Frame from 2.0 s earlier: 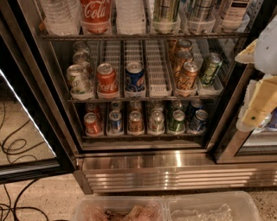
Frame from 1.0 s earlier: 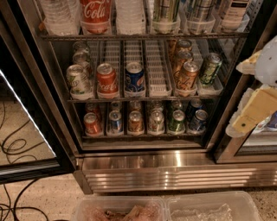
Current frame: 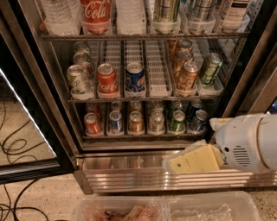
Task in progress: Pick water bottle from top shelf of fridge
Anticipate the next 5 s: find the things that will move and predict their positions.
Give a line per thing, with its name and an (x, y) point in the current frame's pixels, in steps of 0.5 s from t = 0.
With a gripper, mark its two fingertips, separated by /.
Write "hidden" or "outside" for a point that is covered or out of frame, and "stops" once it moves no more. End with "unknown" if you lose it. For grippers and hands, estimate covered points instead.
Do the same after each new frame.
robot gripper with yellow fingers: (164, 165)/(211, 122) (162, 144)/(214, 109) (161, 138)/(216, 104) (156, 142)/(216, 114) (158, 134)/(222, 112) (160, 126)/(225, 105) (161, 108)/(226, 84) (158, 99)/(222, 70) (155, 93)/(219, 61) (152, 87)/(216, 52) (150, 79)/(215, 43)

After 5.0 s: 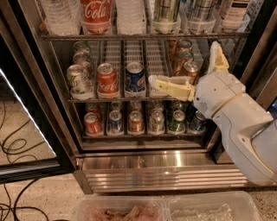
robot gripper with yellow fingers: (150, 79)/(215, 43) (142, 72)/(205, 33) (133, 70)/(194, 29) (124, 64)/(182, 22) (115, 58)/(171, 14) (106, 54)/(161, 8) (98, 50)/(151, 2) (101, 45)/(153, 0) (103, 42)/(153, 0) (104, 39)/(151, 0) (105, 34)/(147, 0)

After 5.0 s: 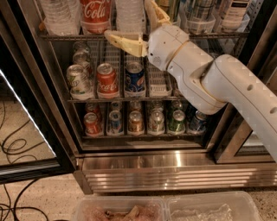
robot gripper with yellow fingers: (105, 34)/(147, 0) (109, 28)/(146, 0) (109, 29)/(146, 0) (108, 32)/(147, 1) (111, 30)/(150, 0) (111, 24)/(150, 0) (111, 15)/(150, 0) (113, 12)/(146, 0) (116, 9)/(142, 0) stops

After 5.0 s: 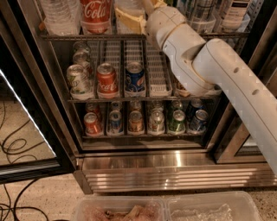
clear plastic water bottle: (129, 10) (130, 6) (131, 3) (135, 2) (139, 1) (143, 3) (145, 10) (146, 19) (146, 28) (147, 42) (150, 65)
robot gripper with yellow fingers: (116, 8)/(142, 0) (114, 3)/(141, 0) (114, 0)/(142, 0) (121, 0)/(147, 0) (128, 0)/(153, 0) (130, 2)/(156, 0) (129, 9)/(156, 0) (130, 26)/(159, 13) (131, 43)/(162, 27) (133, 62)/(165, 43) (138, 84)/(168, 65)

